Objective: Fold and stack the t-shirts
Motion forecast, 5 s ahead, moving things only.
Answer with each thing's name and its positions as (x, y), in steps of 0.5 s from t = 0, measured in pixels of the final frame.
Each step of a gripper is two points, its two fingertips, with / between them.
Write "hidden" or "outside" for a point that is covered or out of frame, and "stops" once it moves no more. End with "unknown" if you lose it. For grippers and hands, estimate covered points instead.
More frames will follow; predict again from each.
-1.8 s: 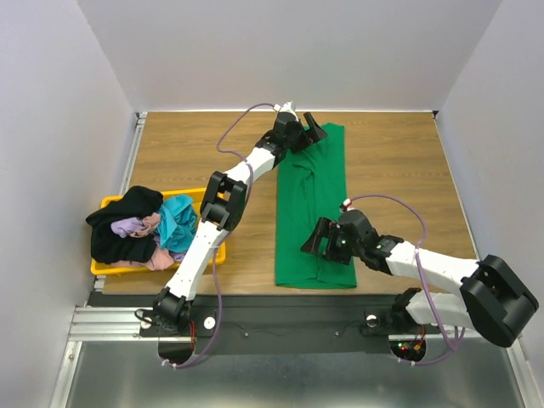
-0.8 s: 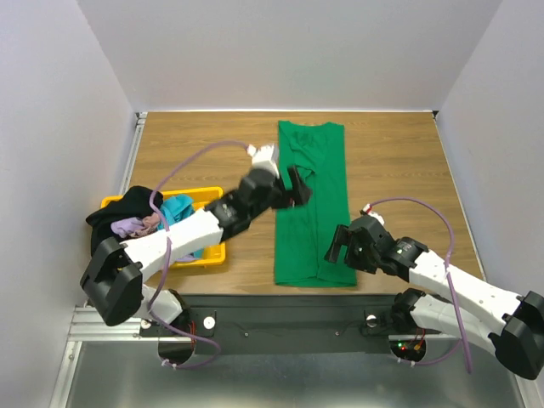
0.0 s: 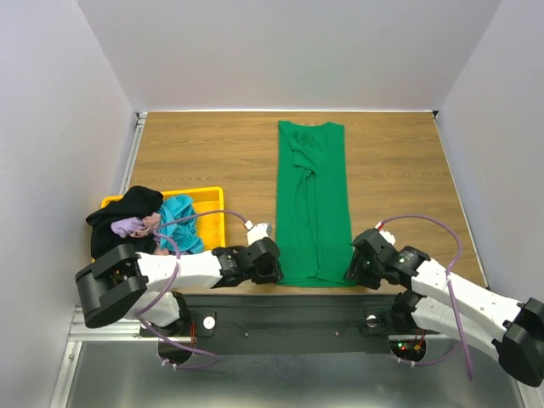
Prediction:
green t-shirt: (314, 207) (314, 206) (313, 190) (312, 176) (311, 172) (311, 172) (309, 166) (308, 162) (308, 162) (307, 163) (304, 172)
robot's left gripper: (277, 276)/(285, 275) (282, 272)/(282, 272) (283, 205)/(283, 205) (282, 181)/(282, 181) (280, 170)/(283, 169) (264, 181)/(288, 176) (249, 210)/(272, 203) (248, 210)/(272, 203) (261, 209)/(281, 204) (277, 206)/(283, 205) (279, 219)/(279, 219)
robot's right gripper: (345, 277)/(357, 282) (348, 273)/(348, 273) (352, 221)/(352, 221) (347, 187)/(347, 187) (340, 177)/(345, 178) (318, 176)/(343, 183) (303, 171)/(326, 176) (299, 142)/(323, 148) (329, 167)/(354, 175) (340, 202)/(355, 209) (345, 216)/(345, 216)

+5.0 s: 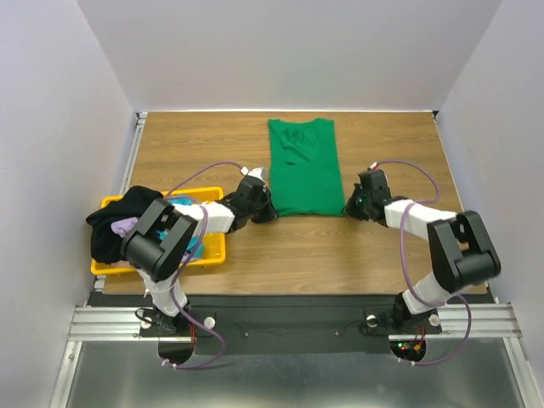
green t-shirt: (304, 169) (302, 199) (302, 192) (302, 181) (300, 174) (298, 174) (296, 174) (305, 182) (349, 207) (399, 210) (409, 197)
robot's left gripper: (279, 214)/(279, 214) (286, 249)/(286, 249) (281, 217)/(281, 217) (269, 176)/(269, 176) (260, 164)/(267, 161) (249, 164)/(271, 154) (243, 188)/(266, 180) (235, 195)/(258, 185) (235, 196)/(258, 187) (231, 193)/(255, 184) (227, 187)/(252, 179)
robot's right gripper: (343, 212)/(343, 212) (357, 233)/(357, 233) (355, 193)/(355, 193) (337, 149)/(337, 149) (316, 135)/(322, 138) (308, 146)/(330, 147) (312, 163)/(333, 162) (323, 177)/(324, 177) (375, 213)/(378, 213) (431, 226)/(434, 227) (438, 202)/(441, 203)

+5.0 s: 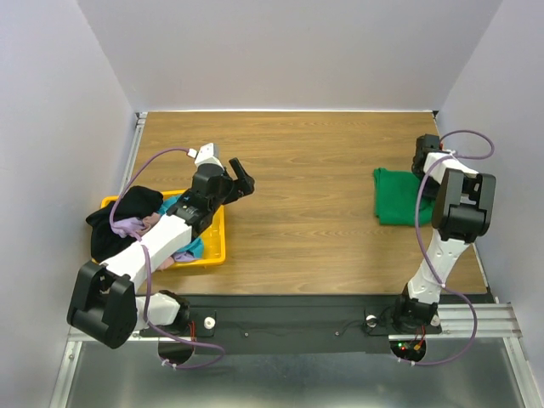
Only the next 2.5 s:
green t-shirt: (409, 197) (400, 184) (409, 182) (417, 180) stops
robot's left gripper: (227, 187)/(252, 179) (228, 184)/(253, 175) (225, 185)/(250, 176) (221, 184)/(247, 175) (215, 185)/(241, 174) (196, 203)/(220, 188)
robot's right gripper: (438, 202)/(441, 203) (422, 187)/(424, 188) (437, 187)/(439, 188) (439, 183)/(460, 186) (420, 160)/(449, 166) (371, 196)/(397, 205)

